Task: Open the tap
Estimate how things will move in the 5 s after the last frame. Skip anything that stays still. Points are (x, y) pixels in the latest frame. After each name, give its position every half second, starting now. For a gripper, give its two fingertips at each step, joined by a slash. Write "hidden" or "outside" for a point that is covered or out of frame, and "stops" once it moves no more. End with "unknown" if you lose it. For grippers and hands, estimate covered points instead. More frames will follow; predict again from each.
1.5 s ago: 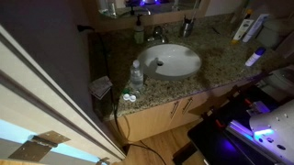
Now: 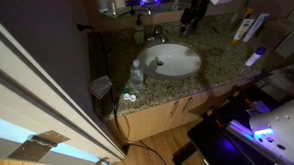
gripper: (193, 28)/(184, 31) (186, 31)/(175, 34) (178, 32)/(166, 34) (172, 25)/(160, 26) (170, 28)/(158, 28) (167, 28)/(159, 28) (165, 27)/(162, 27) (171, 28)/(163, 28) (173, 31)/(161, 31) (169, 34)/(161, 34) (164, 32)/(160, 32)

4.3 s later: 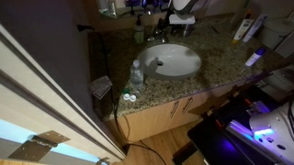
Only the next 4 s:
gripper: (171, 34)/(161, 34) (165, 32)/(160, 32) (164, 31)/(160, 31) (163, 27)/(160, 27) (162, 27)/(158, 27) (159, 27)/(155, 27) (158, 27)/(155, 27) (159, 23)/(156, 24) outside

